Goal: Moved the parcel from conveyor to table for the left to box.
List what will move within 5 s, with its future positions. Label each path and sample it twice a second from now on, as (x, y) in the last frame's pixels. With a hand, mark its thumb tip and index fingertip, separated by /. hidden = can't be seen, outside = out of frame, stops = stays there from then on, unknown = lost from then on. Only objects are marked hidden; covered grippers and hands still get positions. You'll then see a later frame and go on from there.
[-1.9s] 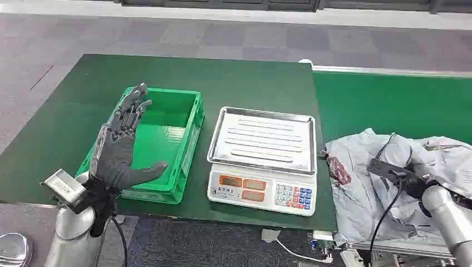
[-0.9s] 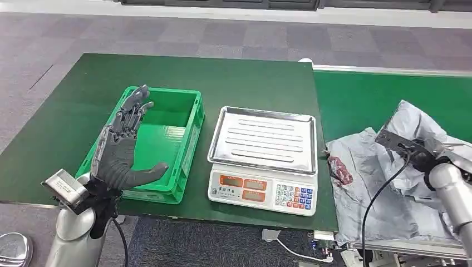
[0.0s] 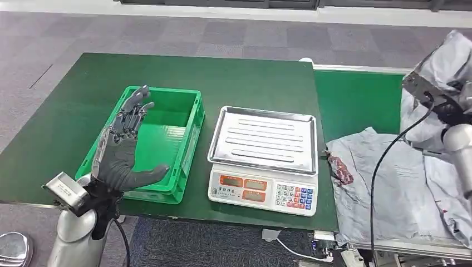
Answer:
grey plastic parcel with black logo: (445, 97) (457, 70) (425, 59) (394, 49) (366, 45) (346, 53) (326, 60) (311, 64) (271, 107) (271, 108) (282, 110)
left robot hand: (167, 167)/(147, 88) (166, 167)/(143, 85) (167, 163)/(145, 81) (168, 159)/(147, 76) (169, 157)/(149, 74) (170, 158)/(150, 76) (171, 159)/(152, 78) (171, 159)/(153, 79) (171, 164)/(156, 86) (171, 166)/(156, 88) (172, 169)/(157, 92)
right robot hand: (442, 92)/(452, 83) (459, 60)/(471, 48) (429, 46)/(440, 33) (399, 31)/(410, 18) (371, 27)/(381, 13) (347, 39)/(356, 25) (323, 51)/(331, 36) (306, 60)/(313, 44) (263, 100)/(268, 83) (263, 101)/(266, 84) (273, 104)/(277, 87)

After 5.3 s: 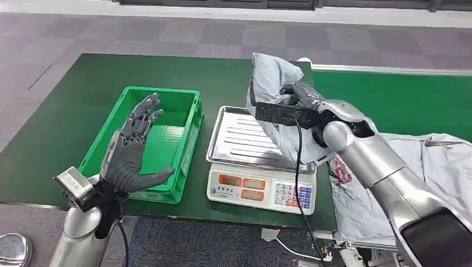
grey plastic parcel with black logo: (288, 112) (289, 122) (288, 131) (283, 135) (280, 138) (280, 138) (282, 138) stops
left robot hand: (173, 170)/(157, 94) (172, 171)/(157, 95) (173, 171)/(157, 96) (173, 172)/(158, 97) (173, 173)/(159, 97) (172, 173)/(159, 98) (172, 176)/(159, 101) (173, 181)/(161, 105) (175, 184)/(163, 106) (179, 183)/(168, 107) (187, 177)/(178, 101)
right robot hand: (279, 105)/(283, 89) (280, 115)/(284, 100) (280, 125)/(284, 110) (277, 132)/(280, 106) (274, 136)/(278, 104) (274, 136)/(278, 104) (282, 131)/(292, 99) (308, 121)/(336, 88) (360, 113)/(401, 82) (370, 115)/(412, 85) (373, 120)/(417, 91)

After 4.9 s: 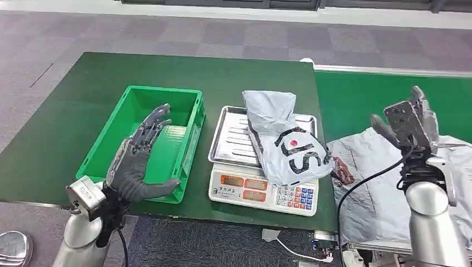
left robot hand: (179, 181)/(169, 105) (220, 159)/(219, 84) (256, 139)/(269, 69) (258, 137)/(277, 74) (253, 135)/(276, 91) (252, 142)/(276, 107) (257, 152)/(284, 119) (261, 158)/(286, 125) (265, 164)/(288, 130) (269, 170)/(289, 135) (270, 170)/(291, 138)
right robot hand: (372, 117)/(415, 87) (377, 136)/(420, 111) (378, 163)/(418, 141) (378, 168)/(417, 146) (372, 166)/(411, 144) (356, 163)/(389, 140) (348, 172)/(381, 149) (338, 174)/(369, 150) (328, 173)/(355, 149) (317, 173)/(341, 147) (314, 169)/(337, 143)

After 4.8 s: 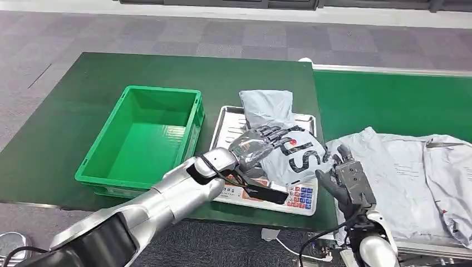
grey plastic parcel with black logo: (280, 139) (273, 137) (260, 137) (248, 138) (243, 138) (237, 139) (223, 143) (217, 142) (212, 140) (212, 134) (214, 126)
left robot hand: (271, 170)/(291, 138) (269, 170)/(291, 139) (267, 169)/(292, 140) (266, 169)/(292, 141) (264, 168)/(287, 144) (262, 166)/(280, 148) (260, 165)/(270, 152) (257, 163)/(267, 152) (254, 159)/(264, 151) (255, 152)/(266, 145) (257, 143)/(268, 137)
right robot hand: (317, 171)/(341, 146) (309, 165)/(329, 138) (292, 156)/(310, 132) (274, 158)/(290, 138) (269, 159)/(284, 139) (267, 159)/(282, 138) (266, 159)/(281, 135) (285, 156)/(303, 128) (309, 153)/(331, 120) (314, 157)/(336, 124) (313, 163)/(334, 131)

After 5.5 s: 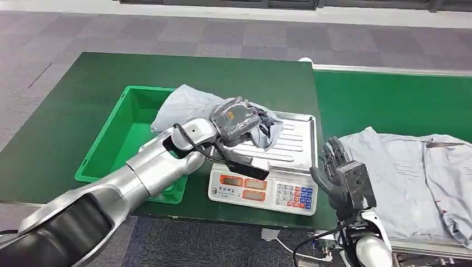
grey plastic parcel with black logo: (215, 119) (228, 111) (233, 108) (208, 99) (182, 90) (162, 84) (159, 88) (147, 98) (137, 103) (128, 109) (126, 112)
left robot hand: (259, 135)/(271, 130) (268, 131)/(282, 124) (271, 129)/(287, 122) (248, 114)/(262, 105) (224, 98)/(236, 88) (206, 88)/(218, 77) (202, 90)/(213, 77) (189, 92)/(199, 78) (176, 96)/(183, 81) (163, 99)/(166, 84) (159, 103)/(161, 87)
right robot hand: (312, 170)/(333, 138) (317, 172)/(339, 142) (319, 176)/(340, 148) (320, 175)/(341, 146) (322, 173)/(341, 144) (322, 172)/(341, 143) (322, 176)/(340, 145) (317, 181)/(337, 151) stops

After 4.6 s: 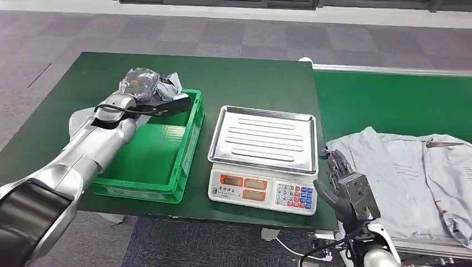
grey plastic parcel with black logo: (126, 110) (125, 112) (125, 115) (122, 119) (121, 121) (122, 123) (125, 129) (128, 131) (131, 136) stops
left robot hand: (161, 100)/(163, 84) (159, 103)/(161, 87) (156, 107)/(159, 91) (155, 109)/(156, 94) (154, 111)/(156, 96) (157, 114)/(162, 95) (164, 116)/(162, 83) (169, 115)/(167, 84) (174, 110)/(171, 73) (180, 103)/(177, 61) (181, 101)/(178, 58)

